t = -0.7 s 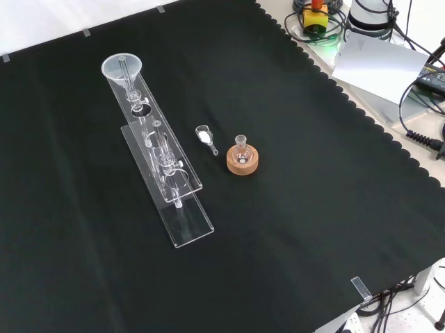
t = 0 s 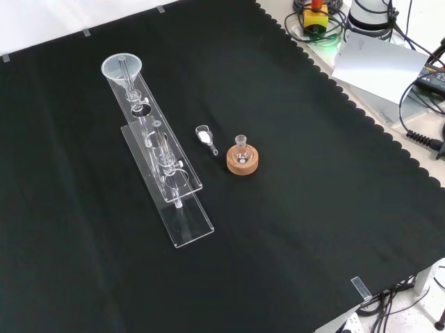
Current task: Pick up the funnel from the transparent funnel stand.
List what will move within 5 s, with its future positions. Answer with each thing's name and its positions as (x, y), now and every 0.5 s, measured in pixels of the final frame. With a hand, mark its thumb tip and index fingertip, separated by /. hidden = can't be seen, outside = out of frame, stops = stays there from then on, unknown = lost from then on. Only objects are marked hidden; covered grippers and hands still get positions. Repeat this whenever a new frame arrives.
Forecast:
white five-fingered robot hand: outside outside outside outside (145, 26)/(92, 16) (146, 37)/(90, 29) (149, 54)/(89, 50) (155, 67)/(92, 66) (154, 72)/(91, 74) (153, 74)/(92, 78) (153, 75)/(94, 81)

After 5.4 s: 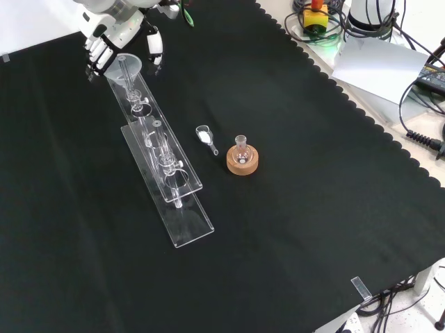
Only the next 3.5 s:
translucent plastic funnel: (124, 72) (125, 71) (127, 71) (128, 70) (129, 69) (134, 60) (133, 38) (140, 25)
white five-fingered robot hand: (152, 74)/(95, 81) (153, 75)/(96, 83) (153, 72)/(96, 80) (154, 70)/(99, 79) (155, 70)/(103, 80) (158, 63)/(107, 71) (155, 46)/(102, 47) (163, 33)/(111, 31)

